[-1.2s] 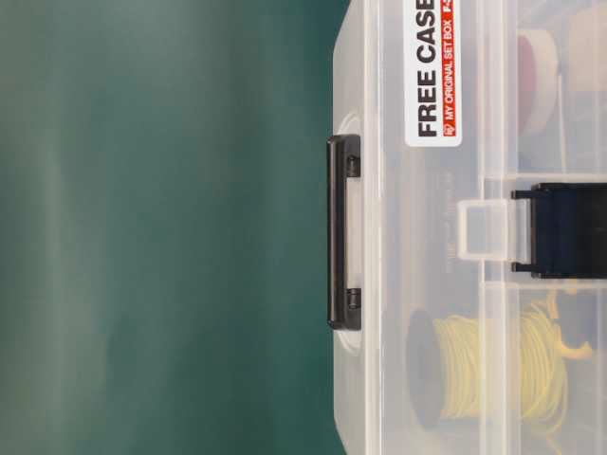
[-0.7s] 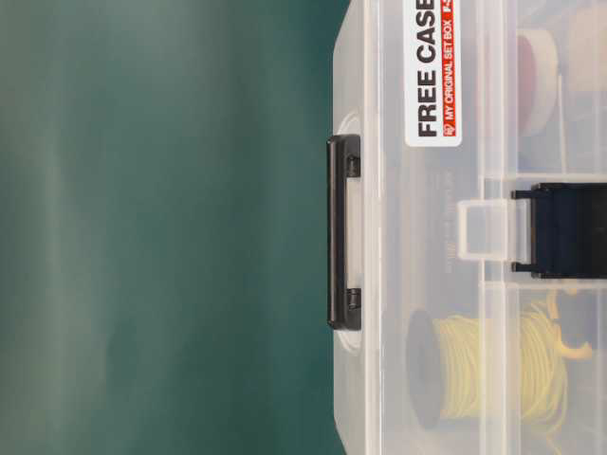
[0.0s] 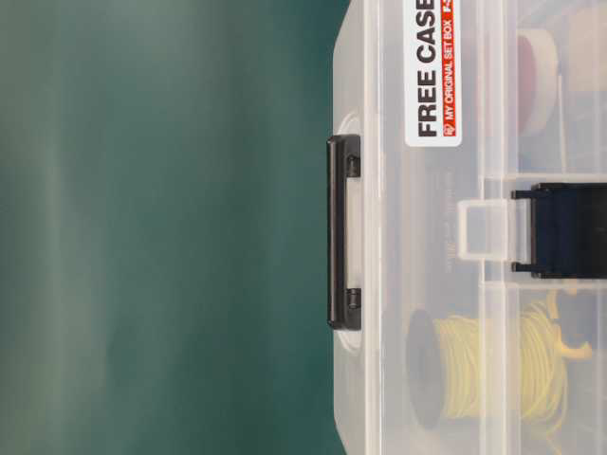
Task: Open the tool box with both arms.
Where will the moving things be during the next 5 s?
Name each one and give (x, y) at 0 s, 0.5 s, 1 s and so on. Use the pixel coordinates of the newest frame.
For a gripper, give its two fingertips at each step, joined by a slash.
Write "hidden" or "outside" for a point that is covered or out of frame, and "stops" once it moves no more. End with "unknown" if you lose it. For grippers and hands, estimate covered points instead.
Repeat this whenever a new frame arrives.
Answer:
translucent plastic toolbox lid: (414, 229) (414, 229) (413, 229) (404, 229) (360, 228) (332, 227) (313, 227) (296, 227) (295, 226) (300, 230) (306, 234)
left gripper: outside outside outside outside outside outside outside outside (259, 444)/(270, 441) (262, 435)/(275, 433) (265, 426)/(280, 424)
right gripper: outside outside outside outside outside outside outside outside (247, 6)/(258, 8) (254, 25)/(267, 25) (262, 45)/(276, 43)

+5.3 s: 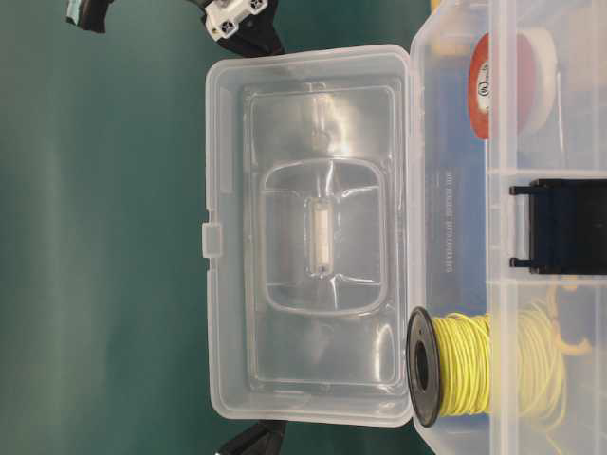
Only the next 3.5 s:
translucent plastic toolbox lid: (309, 236) (331, 235) (340, 235) stops
right gripper: (267, 57)/(282, 54) (267, 45)/(277, 41) (267, 36)/(275, 31) (272, 50)/(290, 44) (283, 49)/(310, 27) (275, 23)/(303, 0) outside outside

